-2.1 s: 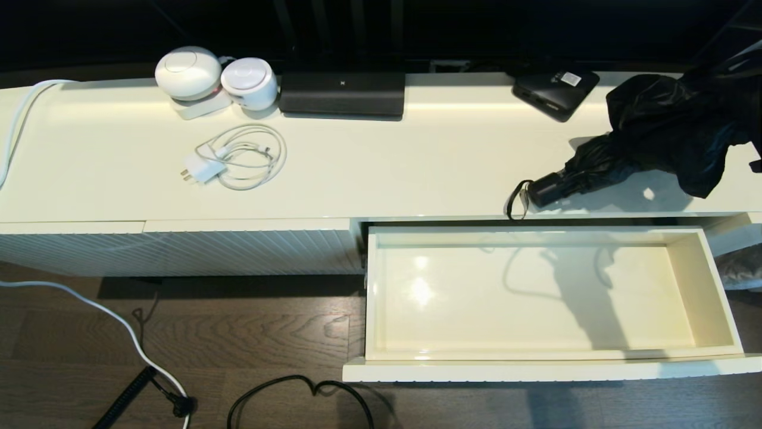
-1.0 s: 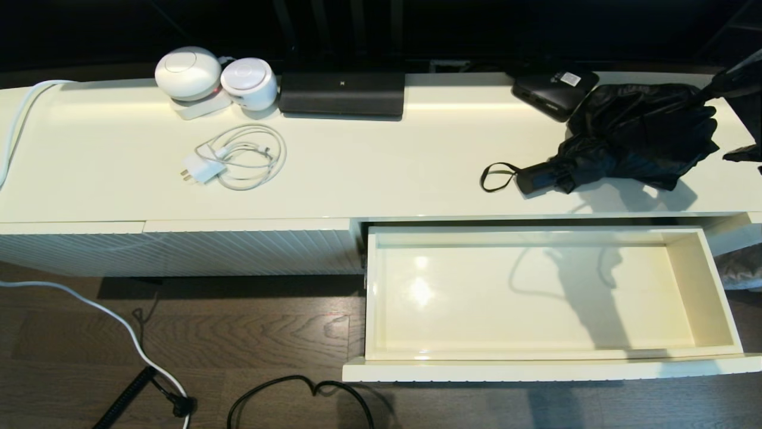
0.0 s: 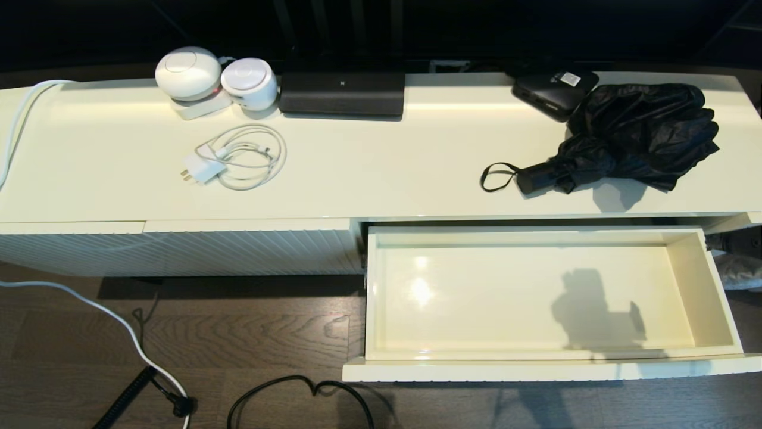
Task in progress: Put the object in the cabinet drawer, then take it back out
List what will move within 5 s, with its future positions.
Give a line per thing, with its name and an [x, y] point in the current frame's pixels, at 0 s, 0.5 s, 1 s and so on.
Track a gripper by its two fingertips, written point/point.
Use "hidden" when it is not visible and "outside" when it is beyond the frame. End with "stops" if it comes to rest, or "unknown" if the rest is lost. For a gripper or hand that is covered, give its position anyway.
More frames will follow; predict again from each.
cream cabinet drawer: [545, 303] [545, 303] [545, 303] [545, 303] [545, 303] [545, 303] [544, 294] [542, 278] [539, 260] [535, 242] [532, 225]
black robot gripper: outside outside outside outside outside [599, 399]/[599, 406] [591, 383]/[591, 390] [577, 352]/[577, 358] [567, 319]/[567, 326] [564, 289]/[563, 296] [559, 268]/[559, 274]

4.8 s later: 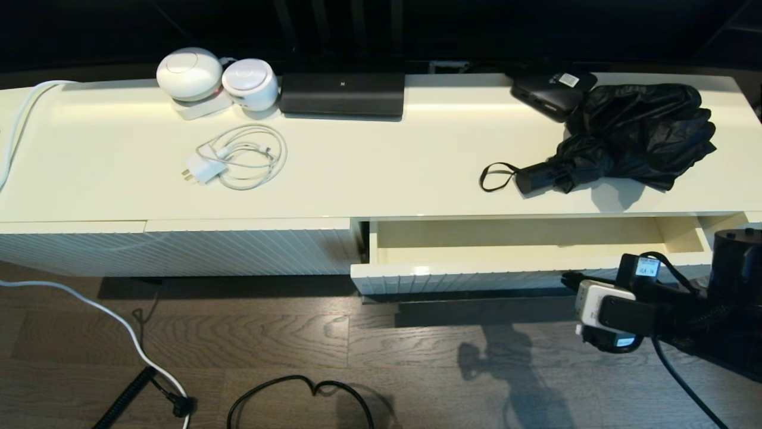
cream cabinet drawer: [533, 232] [530, 215] [528, 206] stops
black robot gripper: [562, 275]/[561, 281] [555, 256]/[555, 262] [546, 245]/[546, 251] [549, 238]/[549, 244] [615, 225]/[617, 232] [673, 214]/[675, 222] outside outside outside outside outside

